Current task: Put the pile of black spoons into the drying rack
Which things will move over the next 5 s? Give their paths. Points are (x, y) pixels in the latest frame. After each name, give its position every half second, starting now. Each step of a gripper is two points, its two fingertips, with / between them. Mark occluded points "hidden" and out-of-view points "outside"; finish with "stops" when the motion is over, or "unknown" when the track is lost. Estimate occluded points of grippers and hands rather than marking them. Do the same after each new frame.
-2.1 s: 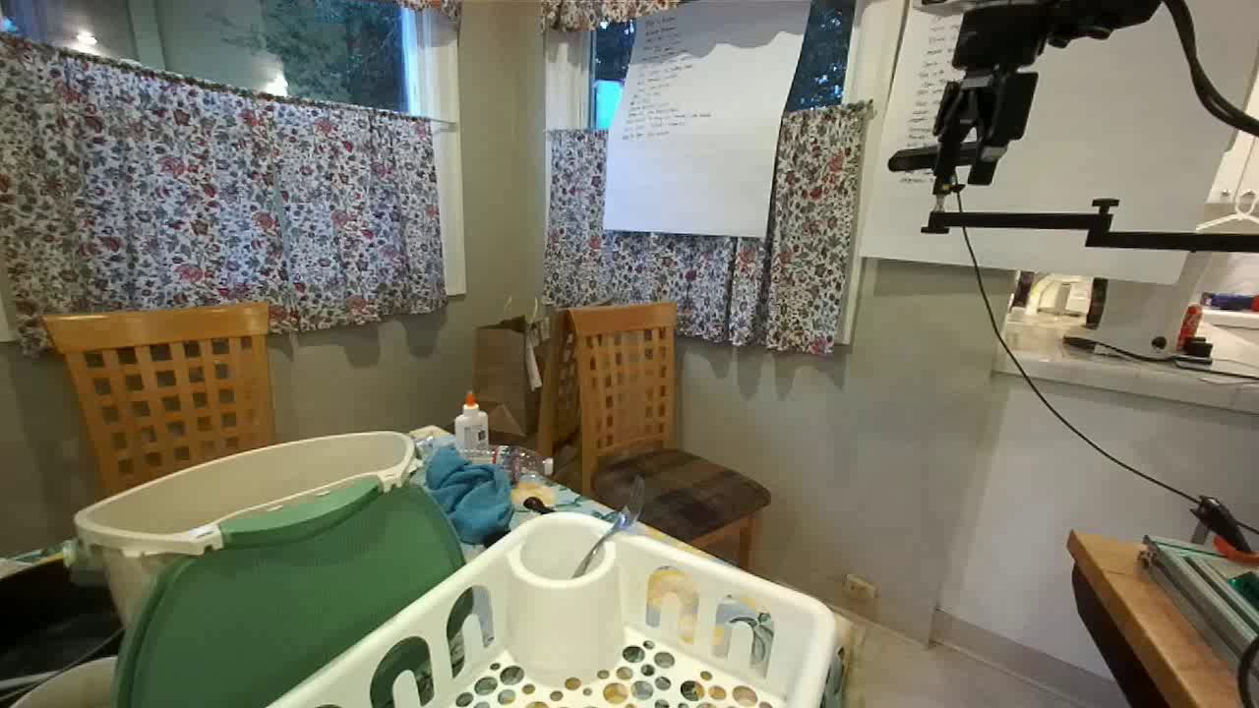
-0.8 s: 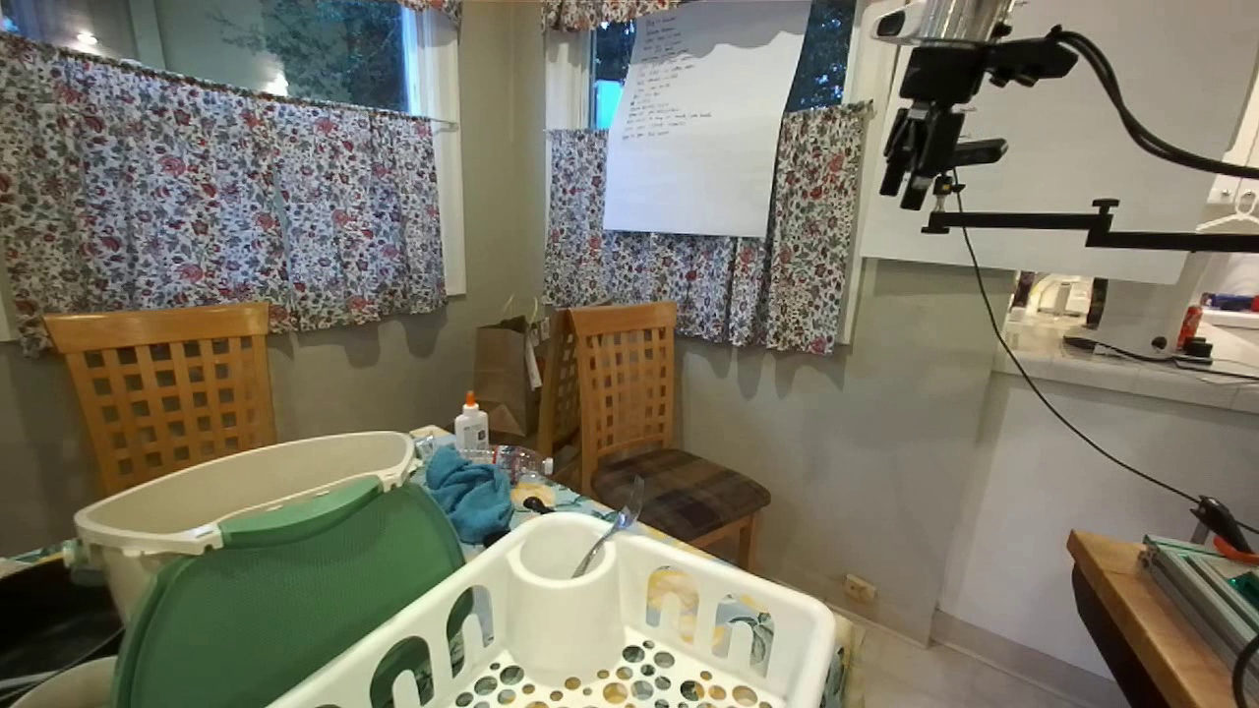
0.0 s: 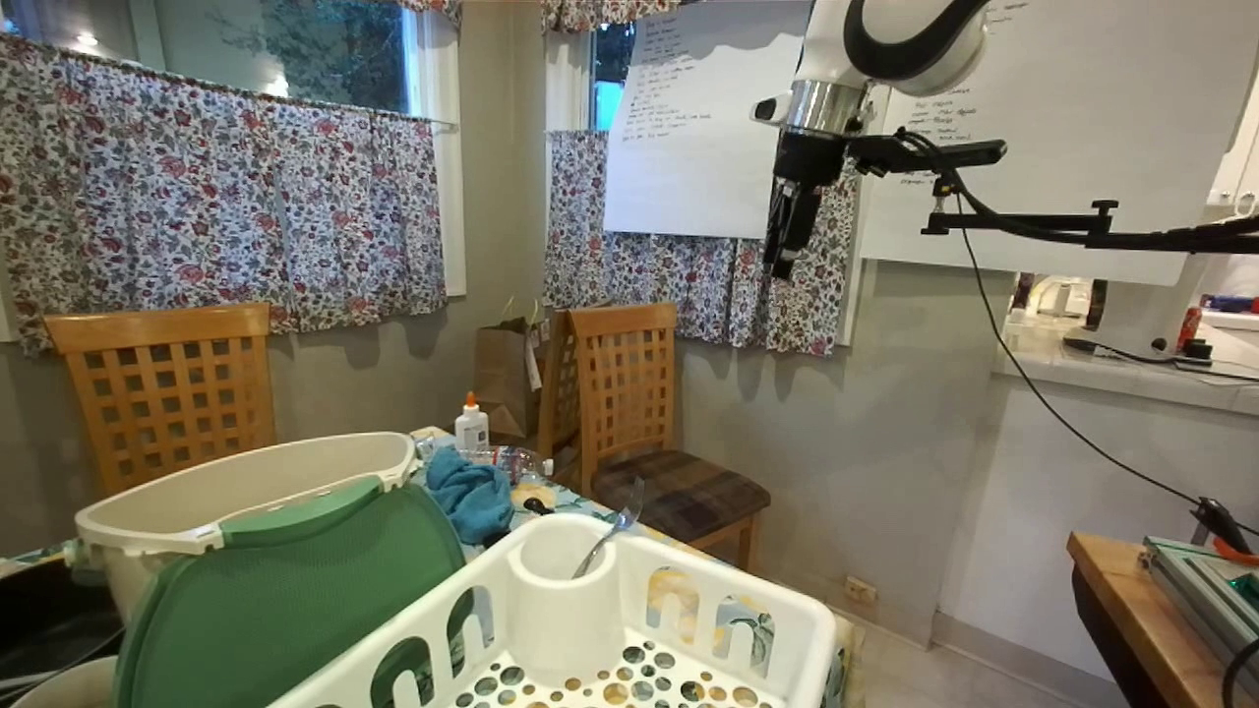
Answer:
gripper: (771, 263)/(780, 277) (771, 261)/(780, 275) (766, 266)/(774, 281) (699, 291)/(705, 310) (651, 329)/(653, 347) (628, 366)/(625, 383) (626, 371)/(621, 388) (626, 389)/(617, 406) (604, 410)/(592, 431) (583, 425)/(570, 448) (569, 438)/(556, 463)

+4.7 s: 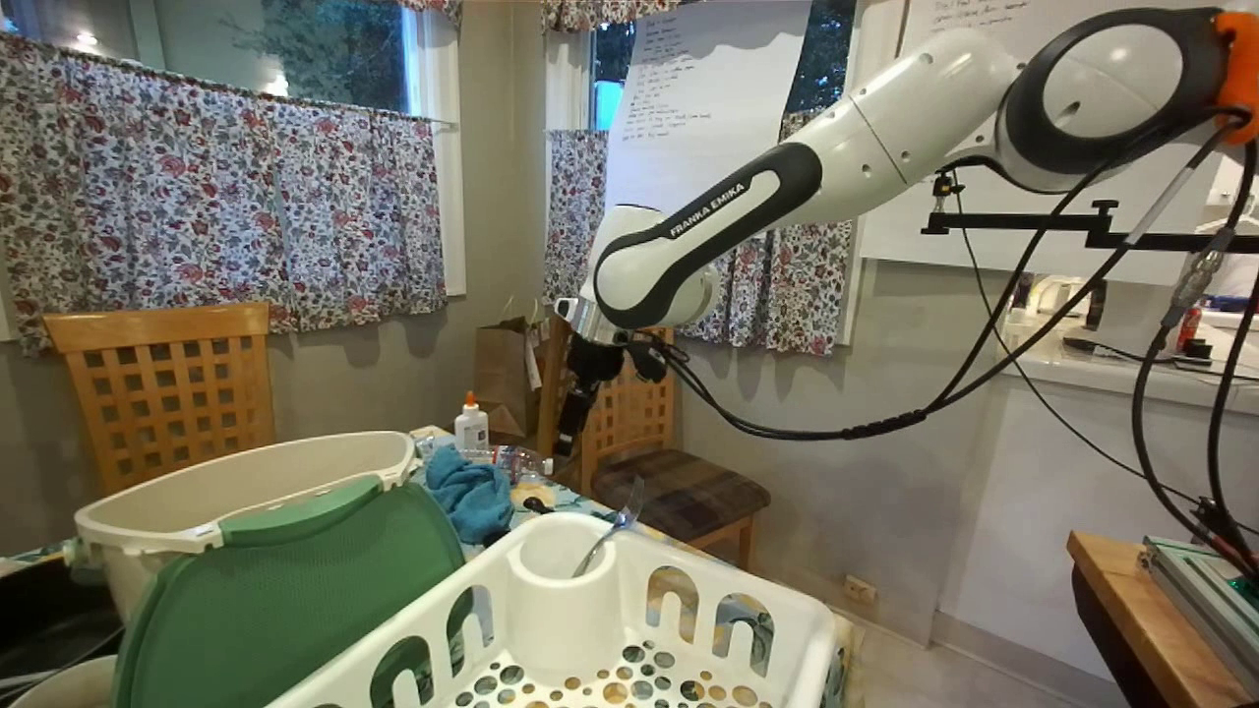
black measuring spoons: (551, 517) (551, 517) (551, 517) (551, 517) (551, 517) (545, 515) (541, 514) (535, 514) (539, 502) (561, 481) (580, 469)
gripper: (577, 430)/(564, 454) (568, 439)/(555, 463) (574, 453)/(560, 477) (579, 493)/(566, 519) (579, 506)/(565, 532) (568, 527)/(560, 543) (559, 529)/(558, 530) (551, 515)/(551, 515) (553, 468)/(553, 468) (559, 436)/(559, 436) (572, 415)/(572, 415)

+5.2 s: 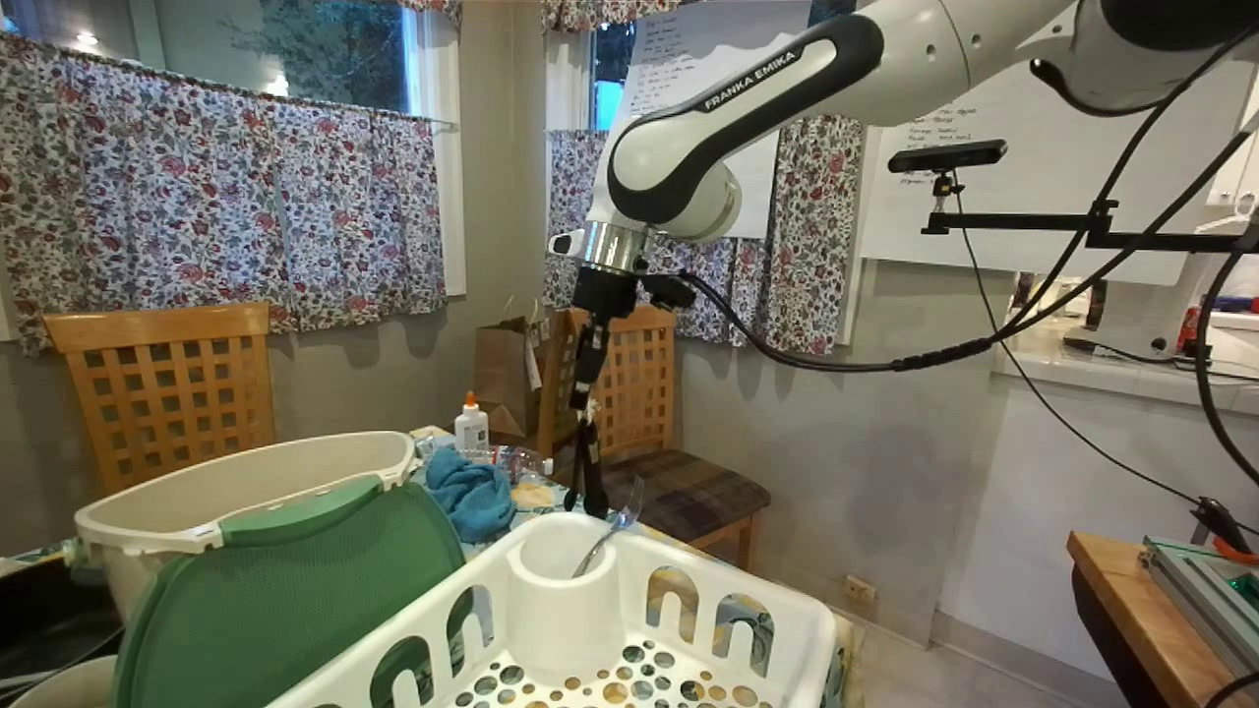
black measuring spoons: (586, 466) (585, 449) (578, 439) (563, 445) (547, 459) (544, 471) (545, 482) (548, 501) (547, 509) (557, 526) (564, 539)
gripper: (577, 409)/(577, 409) (583, 382)/(583, 382) (575, 369)/(575, 369) (555, 368)/(555, 368) (538, 388)/(537, 388) (537, 402)/(536, 402) (545, 424)/(544, 424) (542, 443)/(542, 443) (541, 447)/(540, 447) (558, 484)/(558, 484) (566, 496)/(563, 498)

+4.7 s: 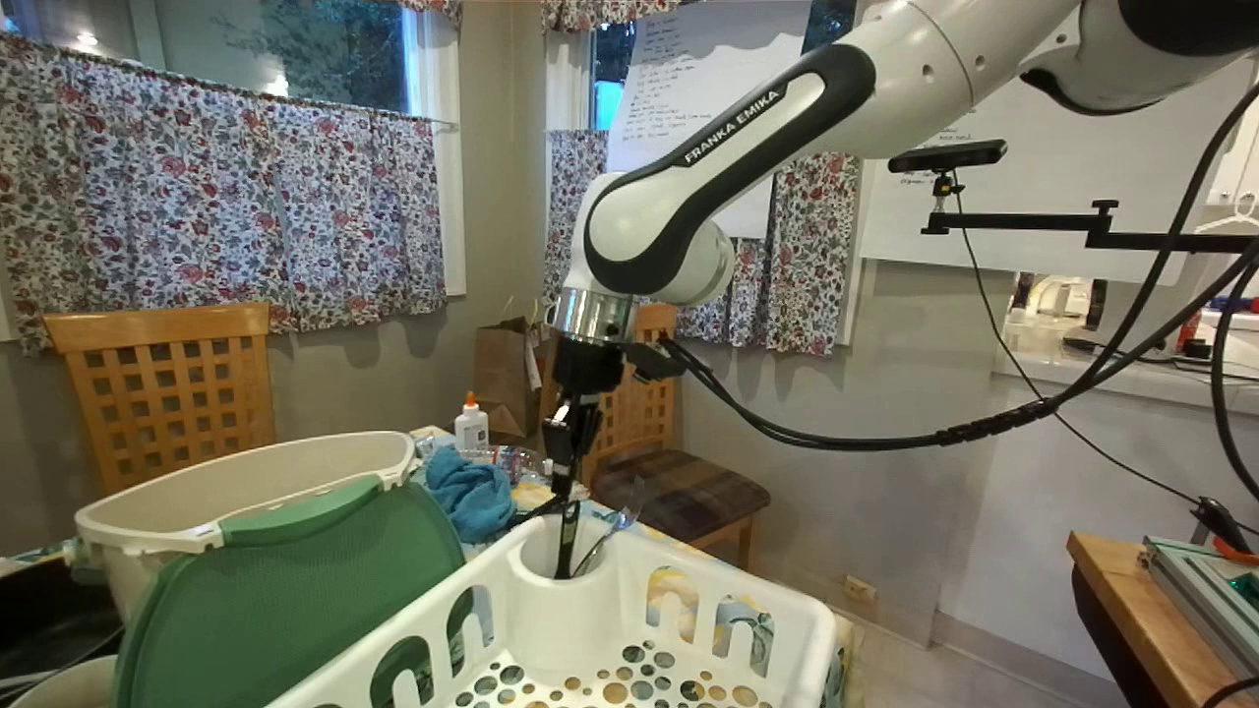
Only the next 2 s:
gripper: (562, 492)/(561, 492) (568, 495)/(563, 499) (572, 487)/(554, 499) (573, 457)/(548, 477) (582, 437)/(561, 461)

